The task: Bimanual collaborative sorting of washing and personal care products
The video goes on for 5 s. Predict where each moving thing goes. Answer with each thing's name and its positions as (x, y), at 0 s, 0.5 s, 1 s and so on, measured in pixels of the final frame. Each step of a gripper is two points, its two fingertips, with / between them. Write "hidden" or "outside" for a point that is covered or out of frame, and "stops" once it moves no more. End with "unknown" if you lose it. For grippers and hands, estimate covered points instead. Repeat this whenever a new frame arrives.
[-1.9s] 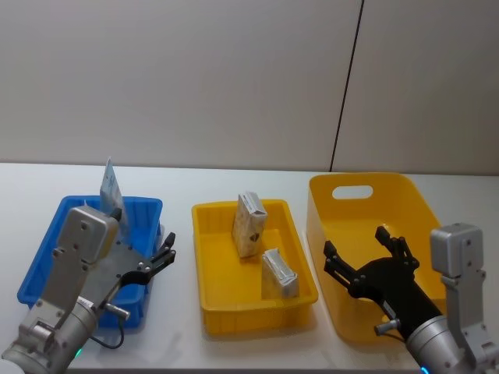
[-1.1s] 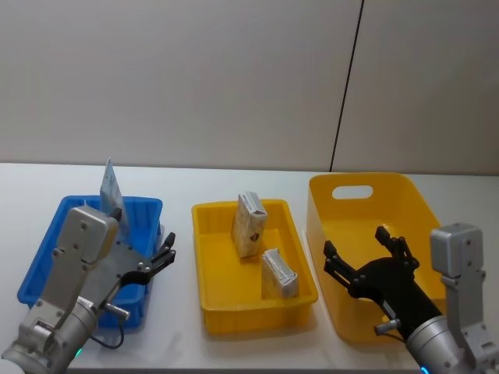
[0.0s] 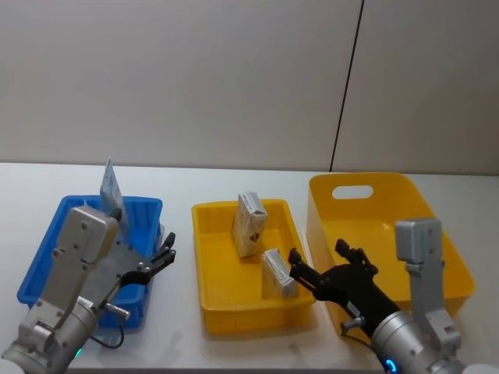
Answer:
white patterned tissue pack: (278, 281) (278, 281) (278, 281) (278, 281) (275, 282) (271, 282) (267, 283) (274, 278) (282, 271) (295, 254) (315, 229)
robot's right gripper: (292, 252)/(337, 241) (280, 271)/(325, 263) (271, 283)/(315, 273) (265, 285)/(308, 274) (257, 283)/(298, 271) (255, 278)/(281, 269) (262, 277)/(277, 272) (269, 275)/(283, 270) (279, 254)/(291, 250) (290, 229)/(297, 226) (312, 197)/(317, 195)

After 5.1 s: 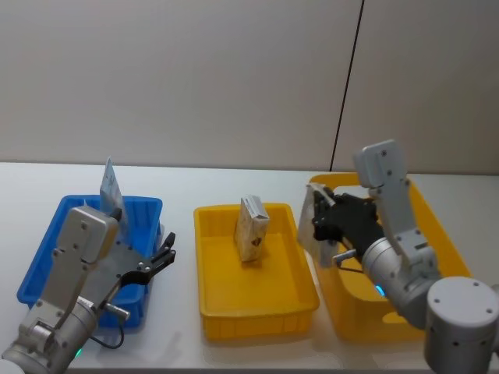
white patterned tissue pack: (319, 224) (370, 225) (421, 258) (444, 270) (462, 253) (458, 238) (437, 273) (393, 309) (388, 312) stops
robot's right gripper: (317, 193)/(322, 191) (367, 188)/(372, 187) (422, 216)/(428, 215) (456, 233)/(462, 233) (471, 218)/(476, 217) (468, 200)/(473, 199) (451, 205)/(480, 200) (437, 209)/(490, 201) (411, 210)/(465, 200) (372, 214)/(424, 201) (352, 216)/(404, 201)

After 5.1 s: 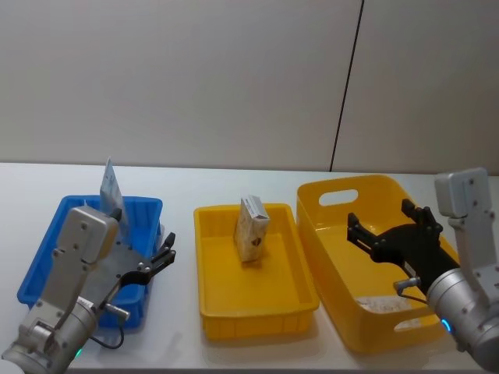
robot's left gripper: (121, 212)/(171, 237) (108, 214)/(159, 239) (90, 222)/(141, 245) (82, 229)/(133, 247) (66, 226)/(120, 241) (68, 229)/(120, 244) (70, 231)/(121, 246) (64, 229)/(115, 244) (68, 234)/(104, 245) (75, 240)/(93, 245) (76, 241)/(91, 245)

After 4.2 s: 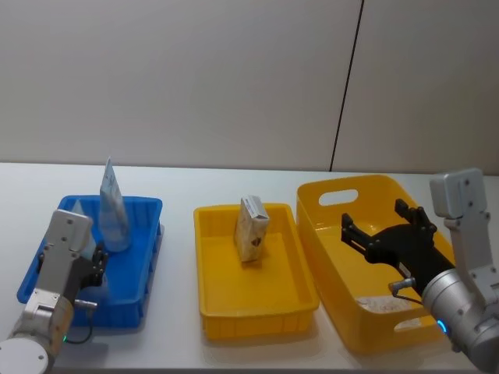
light blue tube with red logo: (86, 252) (87, 247) (89, 241) (90, 235) (95, 217) (108, 203) (124, 197) (145, 202) (175, 213) (215, 231) (238, 236)
robot's left gripper: (72, 237)/(99, 245) (75, 241)/(91, 245) (78, 239)/(92, 242) (87, 219)/(100, 223) (89, 202)/(103, 206) (104, 187)/(117, 192) (122, 181)/(134, 187) (144, 182)/(154, 192) (180, 198)/(188, 210) (226, 220)/(233, 234) (250, 222)/(257, 237)

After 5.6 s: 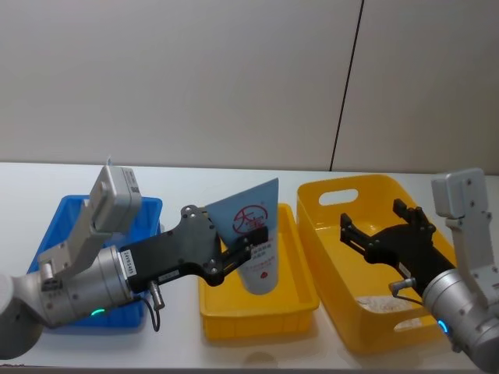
robot's right gripper: (343, 217)/(394, 202) (333, 222)/(381, 204) (317, 233)/(358, 209) (306, 246)/(338, 216) (308, 260)/(334, 226) (309, 265)/(330, 229) (299, 269)/(314, 231) (286, 267)/(297, 228) (272, 266)/(280, 226) (255, 269)/(261, 230) (242, 273)/(245, 233)

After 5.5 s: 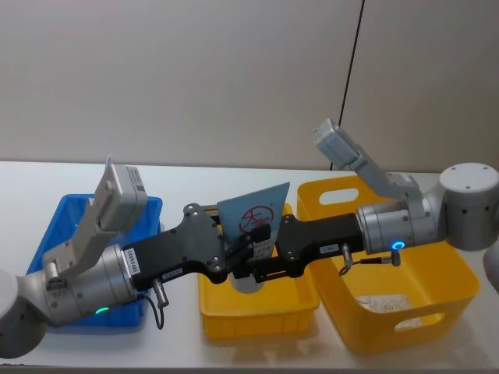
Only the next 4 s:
light blue tube with red logo: (251, 233) (249, 233) (248, 232) (250, 230) (265, 229) (290, 229) (321, 221) (354, 211) (387, 201)
robot's left gripper: (261, 214)/(268, 229) (260, 214)/(267, 228) (260, 209)/(273, 234) (255, 198)/(281, 248) (253, 196)/(280, 250) stops
robot's right gripper: (231, 270)/(233, 241) (228, 263)/(229, 245) (227, 259)/(228, 246) (230, 259)/(231, 248) (244, 262)/(245, 250) (267, 257)/(270, 246) (291, 243)/(296, 233) (321, 228)/(328, 220) (358, 219)/(367, 213)

